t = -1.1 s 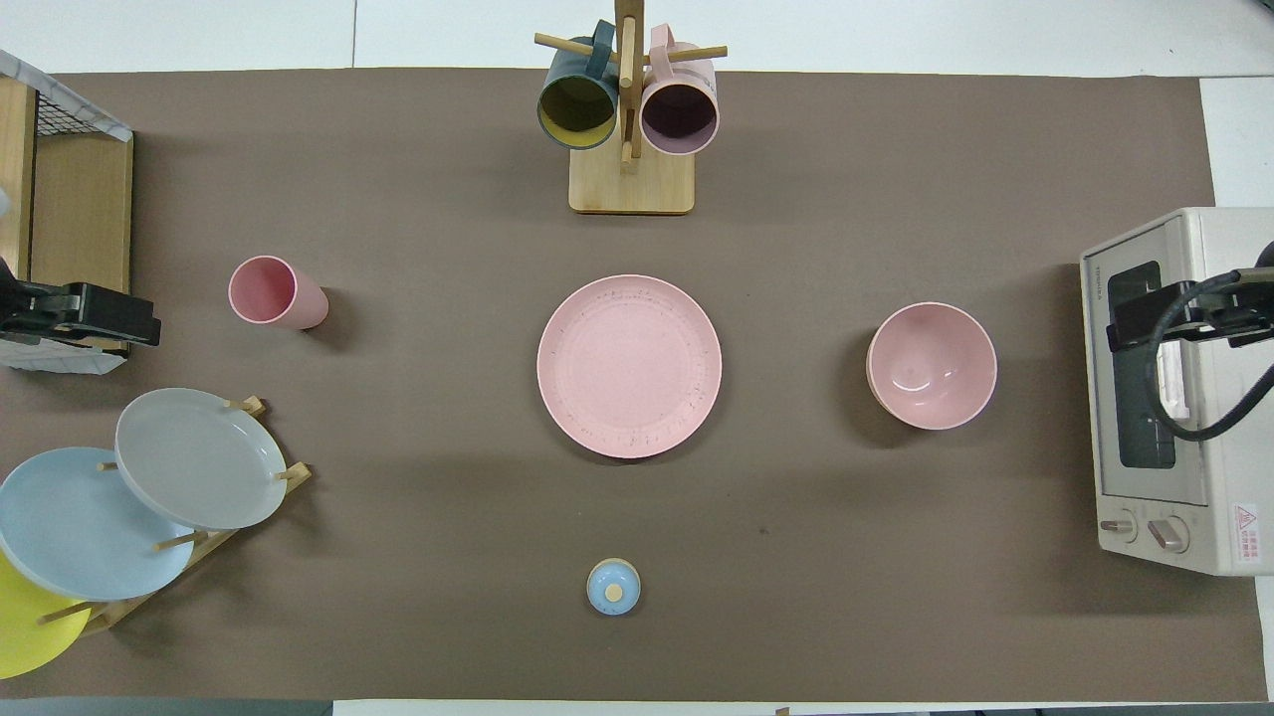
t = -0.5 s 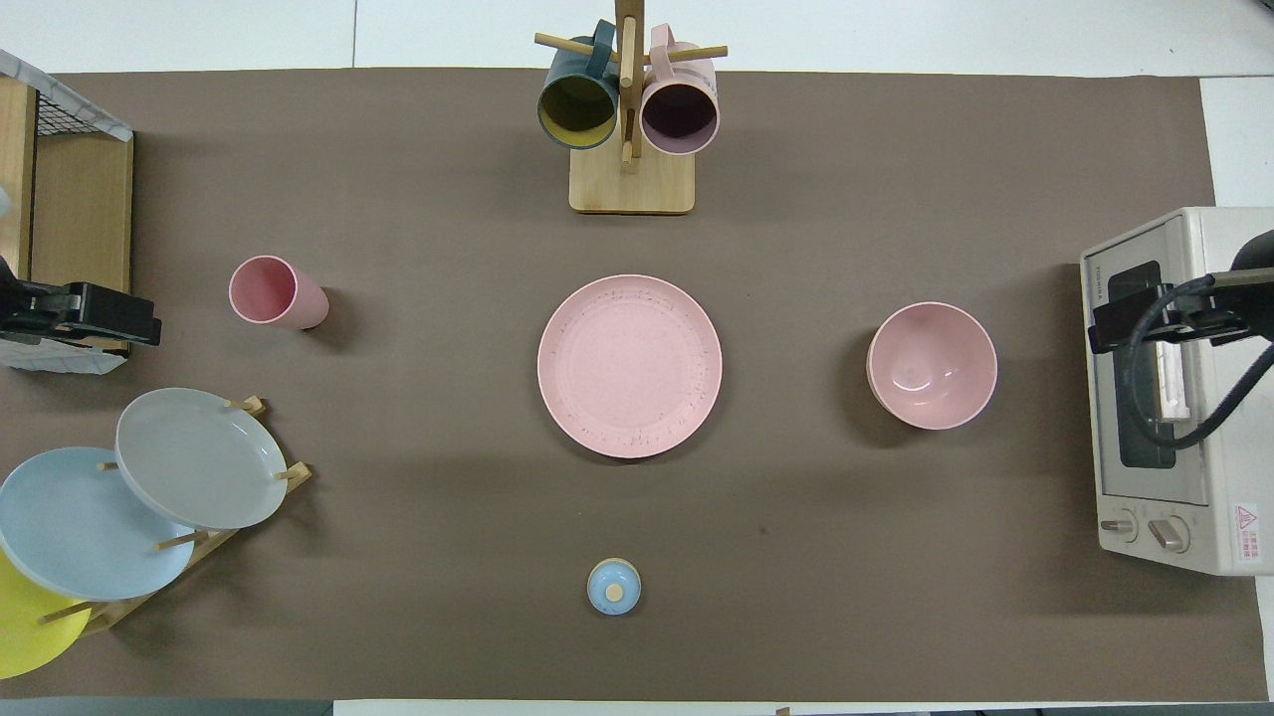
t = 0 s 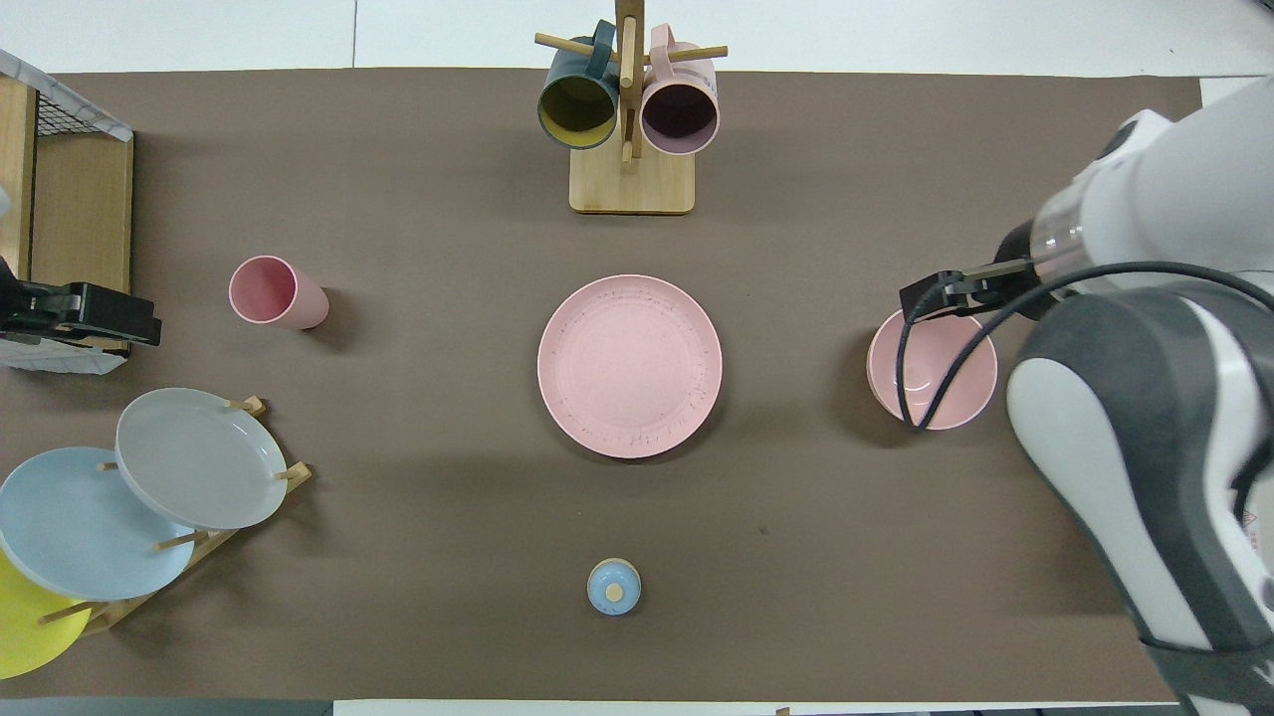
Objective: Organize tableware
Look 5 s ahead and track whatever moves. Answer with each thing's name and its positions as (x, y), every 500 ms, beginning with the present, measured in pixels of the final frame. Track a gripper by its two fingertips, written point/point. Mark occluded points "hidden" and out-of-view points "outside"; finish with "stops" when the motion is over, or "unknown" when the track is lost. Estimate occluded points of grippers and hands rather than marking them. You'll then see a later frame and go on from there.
pink bowl: (932, 366) (932, 366) (932, 366) (932, 366) (932, 366) hidden (658, 347) (628, 347) stops
pink cup: (277, 292) (277, 292) (277, 292) (277, 292) (277, 292) (277, 292) (277, 292) (277, 292) (276, 294) (267, 288) (323, 280)
robot's left gripper: (145, 330)/(32, 329) (145, 330)/(32, 329) (145, 330)/(32, 329) (145, 330)/(32, 329) (145, 329)/(32, 329) (149, 313)/(37, 313) (269, 265)/(187, 265) (318, 287)/(242, 286) (328, 298)/(271, 298) (302, 296)/(298, 296) (288, 247)/(283, 248)
robot's right gripper: (1003, 298)/(910, 312) (895, 335)/(822, 348) (895, 373)/(824, 386) (884, 383)/(853, 391) (875, 381)/(871, 382) (757, 346)/(752, 347) (572, 361)/(568, 361) (564, 350)/(560, 350) (586, 352)/(566, 353) (629, 323)/(583, 322) (870, 275)/(770, 287)

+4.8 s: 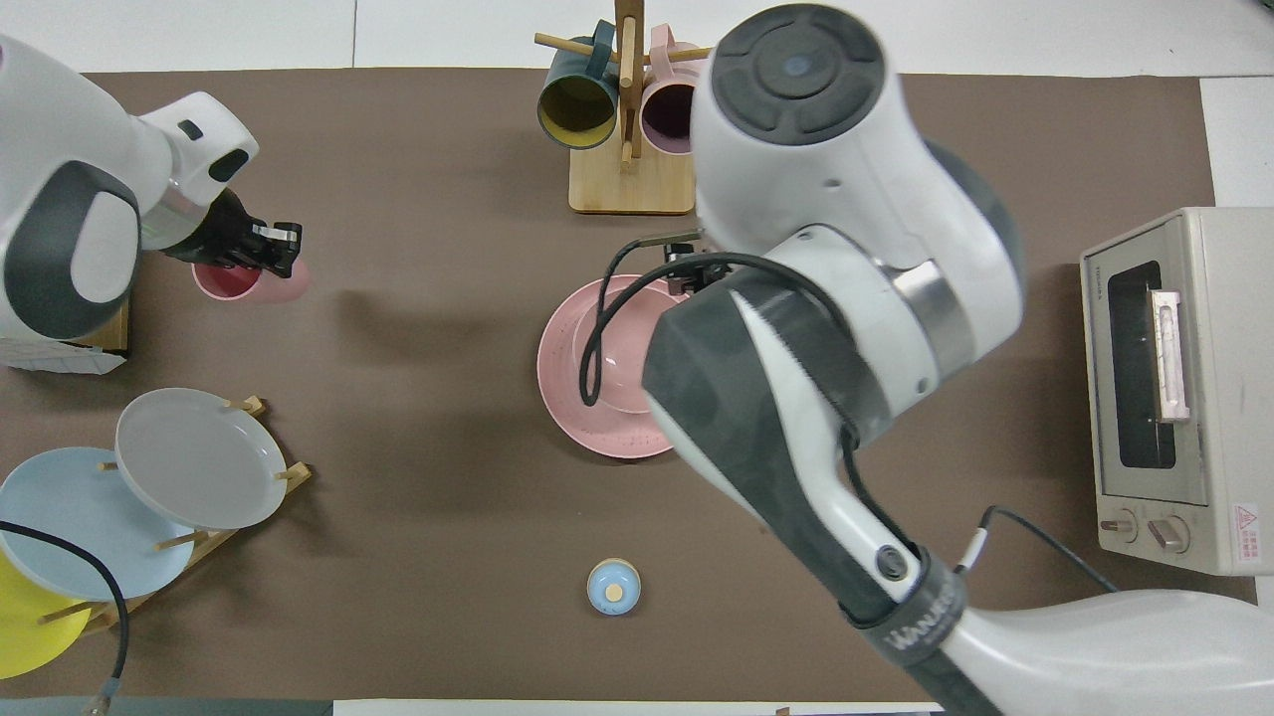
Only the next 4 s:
pink cup: (249, 268) (467, 302) hidden hidden hidden hidden (635, 350) stops
robot's left gripper: (283, 266)/(278, 266) (479, 258)/(474, 260) (660, 327)/(656, 329) (671, 345)/(667, 346) (667, 347)/(663, 348) (671, 329)/(633, 345) (505, 242)/(414, 280) (171, 276)/(56, 298) (197, 327)/(86, 342)
robot's right gripper: (793, 283)/(707, 290) (1005, 290)/(901, 310) (1093, 354)/(986, 371) (1131, 332)/(1027, 342) (1122, 336)/(1021, 344) (1150, 336)/(1049, 338) (1164, 337)/(1062, 338) stops

